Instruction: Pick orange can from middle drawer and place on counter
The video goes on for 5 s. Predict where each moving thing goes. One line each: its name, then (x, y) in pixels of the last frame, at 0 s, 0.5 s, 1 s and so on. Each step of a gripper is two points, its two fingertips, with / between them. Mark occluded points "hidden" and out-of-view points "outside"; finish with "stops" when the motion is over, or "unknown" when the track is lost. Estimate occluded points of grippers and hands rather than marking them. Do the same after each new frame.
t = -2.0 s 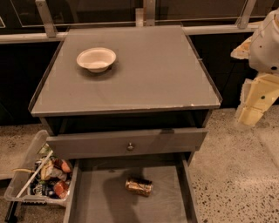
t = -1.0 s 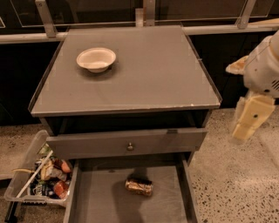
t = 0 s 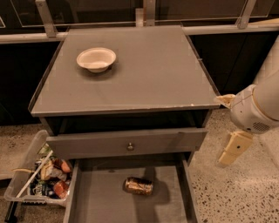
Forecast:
robot gripper: (214, 100)/(221, 165) (200, 119)/(207, 181) (187, 138)/(193, 198) (178, 151)/(183, 208) (174, 156)/(177, 210) (170, 161)/(172, 212) (169, 163)/(169, 213) (163, 165)/(162, 212) (157, 166)/(155, 212) (152, 168)/(148, 211) (146, 169)/(141, 211)

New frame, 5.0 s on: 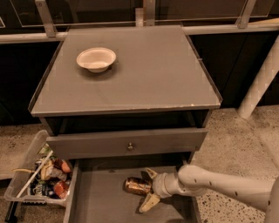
orange can: (139, 186) (137, 187) (136, 186) (139, 185) (148, 182) (157, 177) (163, 169) (164, 161) (163, 156) (161, 151) (161, 139)
robot gripper: (146, 169)/(141, 211) (140, 175)/(134, 204) (139, 177)/(135, 199) (143, 176)/(139, 196) (151, 173)/(147, 194) (160, 168)/(157, 189) (165, 159)/(164, 182) (165, 150)/(165, 174) (163, 144)/(165, 169) (162, 139)/(164, 164) (160, 128)/(164, 152)

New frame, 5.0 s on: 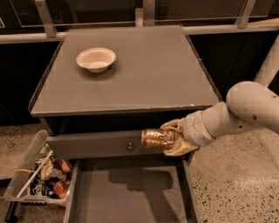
orange can: (161, 139) (166, 124) (169, 113) (171, 101) (172, 89) (170, 68) (165, 59) (159, 59) (151, 60) (145, 65) (145, 69)
robot gripper: (160, 128)/(164, 152) (165, 112)/(168, 137) (170, 100)/(172, 128) (171, 88)/(174, 116) (173, 76)/(177, 105) (172, 56)/(172, 83) (169, 49)/(165, 72) (163, 50)/(158, 71) (155, 51)/(151, 71) (150, 55)/(147, 76) (149, 59)/(146, 79)

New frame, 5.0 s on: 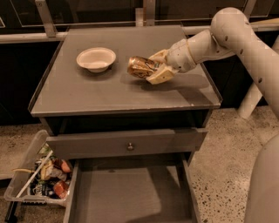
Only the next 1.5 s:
orange can: (145, 69) (146, 71) (147, 74) (147, 75)
robot gripper: (149, 59)/(146, 79) (149, 55)/(150, 85) (150, 52)/(153, 91) (150, 50)/(156, 95)

